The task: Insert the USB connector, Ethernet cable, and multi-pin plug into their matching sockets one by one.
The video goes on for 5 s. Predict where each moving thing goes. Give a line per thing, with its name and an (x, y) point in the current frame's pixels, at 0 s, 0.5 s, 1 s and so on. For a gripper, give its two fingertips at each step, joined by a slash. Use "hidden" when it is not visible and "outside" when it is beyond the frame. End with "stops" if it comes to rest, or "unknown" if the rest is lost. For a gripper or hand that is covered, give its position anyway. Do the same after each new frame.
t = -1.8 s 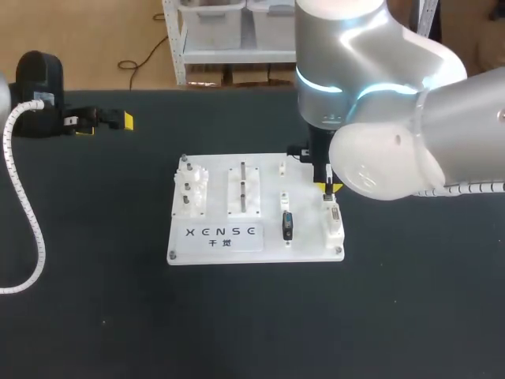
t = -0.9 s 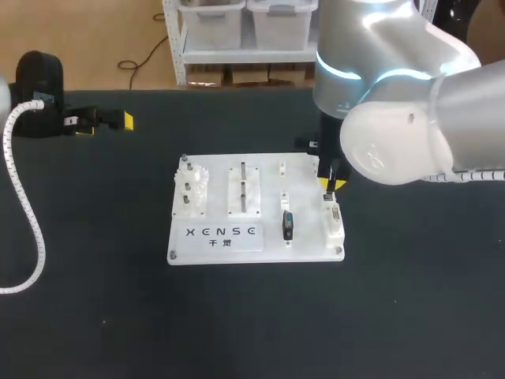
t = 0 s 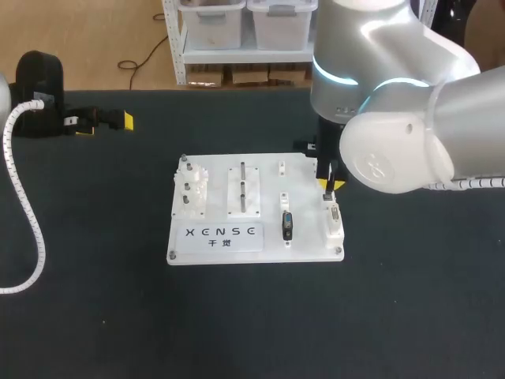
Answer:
robot's right gripper: (330, 187)/(335, 187) (332, 191)/(337, 192) (333, 192)/(338, 193) (334, 192)/(339, 193) (322, 185)/(346, 187) (276, 180)/(327, 182) (261, 211)/(312, 213) (260, 223)/(310, 227) (263, 222)/(312, 226) (263, 221)/(313, 224) (266, 226)/(314, 227)

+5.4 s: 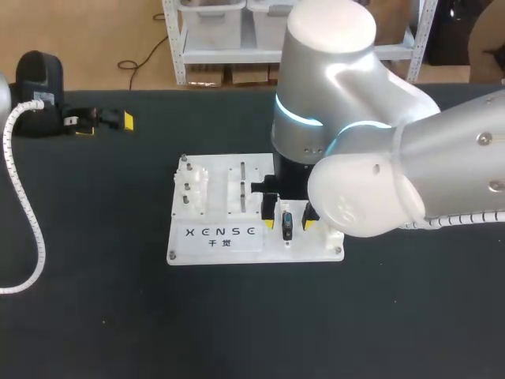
black and blue multi-pin plug: (287, 226) (287, 226) (287, 225) (290, 219) (310, 205) (330, 210) (338, 211) (337, 209) stops
robot's right gripper: (274, 227)/(306, 227) (282, 227)/(299, 227) (285, 228)/(294, 228) (285, 222)/(294, 222) (307, 206)/(316, 206) (333, 213)/(343, 214) (336, 212)/(345, 213) stops

